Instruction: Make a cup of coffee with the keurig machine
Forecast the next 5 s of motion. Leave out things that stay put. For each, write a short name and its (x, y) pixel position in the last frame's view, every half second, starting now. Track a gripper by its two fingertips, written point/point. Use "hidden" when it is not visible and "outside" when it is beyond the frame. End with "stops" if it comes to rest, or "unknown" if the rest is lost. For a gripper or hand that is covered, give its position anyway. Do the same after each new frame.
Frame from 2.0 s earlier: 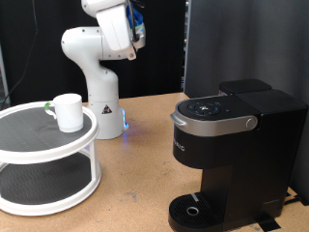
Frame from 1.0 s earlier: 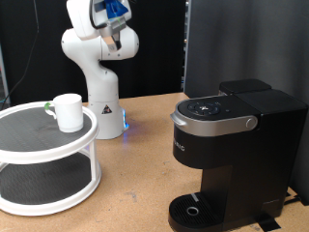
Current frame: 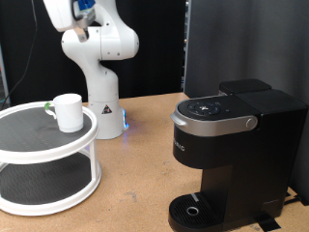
robot gripper: (84, 40)/(87, 37) (62, 32)/(64, 29) (49, 27)/(52, 25) (42, 24)/(46, 22) (36, 29)/(40, 26) (38, 36)/(42, 33) (42, 53)/(45, 50) (40, 65)/(43, 61) (41, 75)/(44, 72) (37, 85)/(47, 78) (32, 90)/(47, 80)

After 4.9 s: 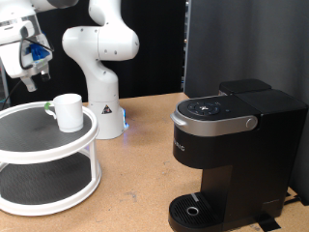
robot gripper: (33, 90)/(47, 80) (31, 92)/(47, 82) (35, 98)/(50, 88) (39, 104)/(53, 93) (42, 109)/(56, 98) (44, 110)/(58, 99) (45, 109)/(59, 98) (44, 109)/(58, 98) (41, 111)/(55, 100) (43, 113)/(57, 101) (44, 113)/(58, 102)

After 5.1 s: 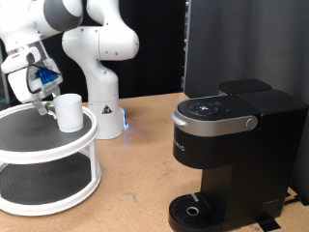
white mug with green tape on handle: (68, 113) (69, 112) (69, 112) (73, 104) (78, 78) (80, 72) (99, 72) (114, 80) (120, 83) (125, 83) (128, 93)
robot gripper: (44, 114)/(58, 102) (47, 112)/(57, 104) (51, 111)/(56, 106) (55, 102)/(57, 100) (59, 76)/(62, 73) (61, 69)/(63, 67) (80, 68)/(83, 66) (94, 76)/(97, 73) (100, 78)/(103, 75) (105, 77)/(108, 74) (109, 87)/(111, 84)

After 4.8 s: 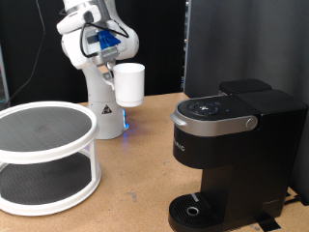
white mug with green tape on handle: (127, 85) (129, 105) (131, 125) (131, 142) (129, 154) (128, 165) (133, 169) (138, 172) (147, 175) (158, 177) (171, 181)
robot gripper: (108, 79)/(111, 76) (110, 98)/(112, 95) (112, 118)/(114, 115) (112, 135)/(115, 131) (111, 148)/(113, 145) (111, 159)/(113, 156) (115, 163)/(118, 159) (120, 167)/(123, 163) (129, 170)/(132, 166) (140, 172)/(142, 169) (153, 176)/(155, 172)

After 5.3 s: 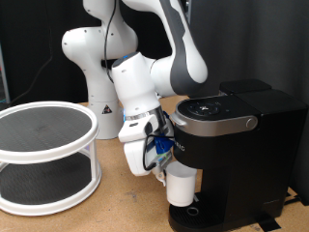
white mug with green tape on handle: (180, 184) (184, 186) (188, 188) (189, 192) stops
robot gripper: (161, 178)/(163, 174) (165, 180)/(167, 176) (168, 182)/(172, 176) (165, 186)/(176, 169) (153, 177)/(166, 157) (144, 159)/(157, 139) (141, 149)/(155, 129) (143, 139)/(158, 121) (153, 113)/(166, 98) (163, 80)/(174, 68) (165, 47)/(175, 38)

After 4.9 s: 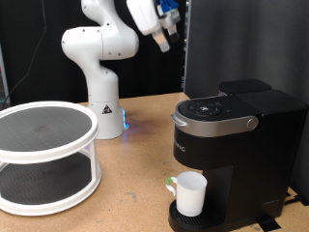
robot gripper: (166, 50)/(175, 41) (163, 36)/(173, 28) (175, 40)/(179, 31) (196, 54)/(197, 43) (205, 55)/(196, 47) (209, 51)/(194, 43) (213, 49)/(194, 40) (215, 50)/(196, 41) (216, 55)/(198, 45) (215, 70)/(199, 58) (214, 85)/(200, 71)

